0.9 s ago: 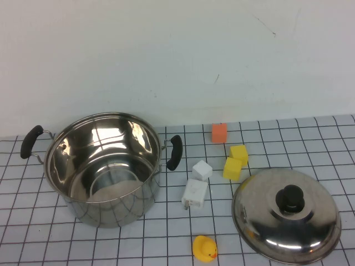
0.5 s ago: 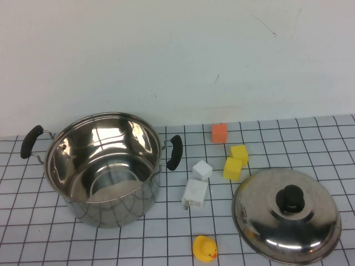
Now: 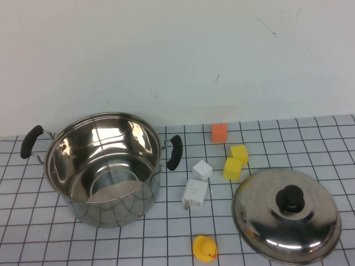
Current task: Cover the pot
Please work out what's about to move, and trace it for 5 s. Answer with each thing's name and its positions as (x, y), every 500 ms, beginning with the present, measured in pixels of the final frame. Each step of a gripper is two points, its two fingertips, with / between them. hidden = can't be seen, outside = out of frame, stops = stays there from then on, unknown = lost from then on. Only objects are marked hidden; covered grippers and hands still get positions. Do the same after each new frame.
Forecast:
steel pot lid with black knob: (286, 216) (286, 216) (286, 216) (286, 216) (286, 216) (286, 214) (284, 212) (283, 209) (283, 208) (290, 195) (281, 160)
robot's right gripper: outside outside outside outside (284, 189)/(312, 176) (281, 202)/(307, 195) (289, 201)/(299, 198) (313, 148)/(329, 145) (270, 178)/(299, 171) (276, 184)/(292, 180) (297, 131)/(317, 124)

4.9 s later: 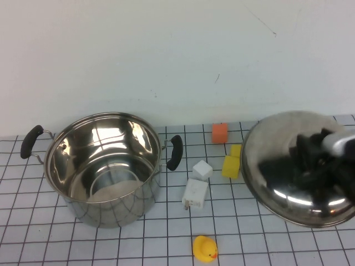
steel pot lid with black knob: (300, 169) (207, 125) (119, 148) (101, 155) stops
robot's right gripper: (300, 139)/(319, 133) (184, 90)/(202, 76) (84, 120)/(98, 107) (79, 131)/(92, 118) (77, 132)/(90, 120) (88, 117)/(108, 99) (192, 78)/(192, 78) outside outside outside outside

